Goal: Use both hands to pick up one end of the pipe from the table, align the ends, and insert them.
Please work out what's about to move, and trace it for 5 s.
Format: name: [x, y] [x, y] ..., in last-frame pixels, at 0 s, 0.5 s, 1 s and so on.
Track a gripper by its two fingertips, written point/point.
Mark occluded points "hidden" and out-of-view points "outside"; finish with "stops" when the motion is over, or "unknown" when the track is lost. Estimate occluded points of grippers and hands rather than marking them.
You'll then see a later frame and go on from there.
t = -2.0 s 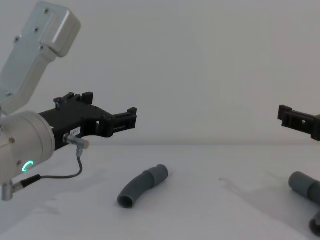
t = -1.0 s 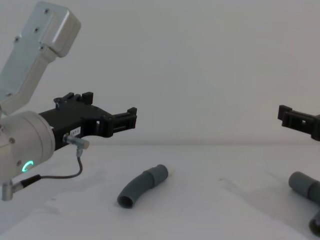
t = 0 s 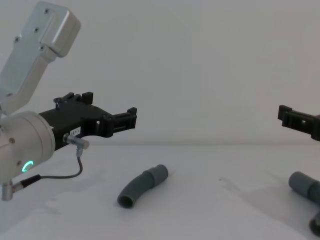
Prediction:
robot's left gripper: [93, 96]/[135, 112] [93, 96]/[135, 112] [93, 96]/[135, 112] [101, 103]/[142, 118] [113, 117]/[151, 130] [121, 136]/[157, 154] [121, 152]/[155, 173] [126, 161]/[159, 182] [131, 167]/[164, 187] [136, 172]/[163, 188] [143, 177]/[155, 184]

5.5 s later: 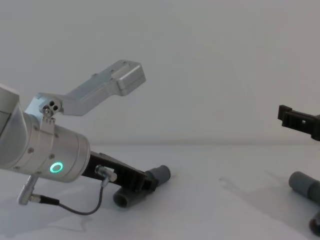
gray hose with open cuff: [314, 200] [314, 200] [314, 200] [314, 200] [314, 200] [314, 200] [314, 200] [314, 199] [315, 198] [315, 198] [313, 183]
robot's right gripper: [282, 107]/outside [282, 118]/outside [298, 147]/outside [307, 170]/outside [299, 182]/outside [298, 187]/outside [297, 190]/outside [302, 190]/outside [312, 188]/outside [313, 188]/outside [310, 177]/outside

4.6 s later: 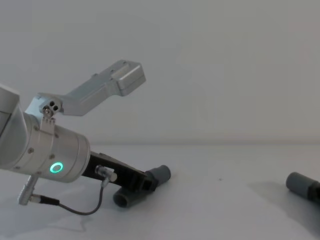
gray hose with white connector: [146, 185] [145, 178] [146, 161] [147, 141] [148, 122] [149, 103] [157, 102] [165, 102] [168, 103] [171, 103] [173, 101]
gray hose with open cuff: [315, 198] [313, 179] [306, 136] [306, 124] [307, 112] [307, 101] [312, 112] [310, 117] [304, 115] [299, 113] [298, 115]
robot's left gripper: [144, 177]/[155, 183] [144, 170]/[154, 177] [145, 153]/[156, 160] [142, 132]/[151, 140] [143, 109]/[151, 116] [151, 97]/[156, 103] [159, 98]/[161, 104] [167, 98]/[168, 105] [170, 100]/[171, 106] [173, 98]/[174, 104] [174, 96]/[175, 103]
robot's right gripper: [313, 188]/outside [309, 170]/[319, 168] [302, 123]/[312, 122] [301, 90]/[309, 89] [302, 84]/[307, 81] [309, 95]/[311, 90] outside [317, 115]/[316, 105] [301, 108]/[303, 99] [296, 110]/[298, 100] [295, 111]/[297, 101]

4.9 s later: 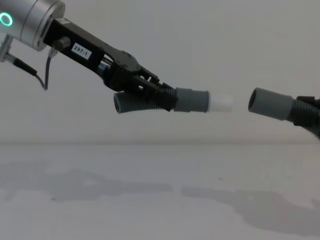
gray hose with white connector: [173, 101] [174, 101] [175, 101] [179, 101] [183, 101] [187, 102] [189, 103] [192, 103] [197, 101] [199, 100] [200, 99]
gray hose with open cuff: [298, 115] [298, 116] [298, 119] [296, 122] [295, 125] [294, 124] [294, 122] [295, 119] [296, 118] stops
robot's left gripper: [174, 96]/[175, 103] [174, 96]/[175, 103] [177, 97]/[177, 103] [180, 97]/[180, 104] [184, 97]/[184, 103] [187, 97]/[187, 104] [188, 99]/[188, 106] [191, 99]/[191, 106] [196, 96]/[196, 103] [198, 95]/[199, 102] [200, 94]/[200, 101]
robot's right gripper: [295, 111]/[297, 101] [295, 112]/[297, 102] [295, 116]/[297, 106] [294, 120]/[296, 110] [292, 122]/[294, 112] [290, 121]/[292, 111] [290, 119]/[292, 109] [292, 115]/[294, 105] [294, 115]/[295, 104] stops

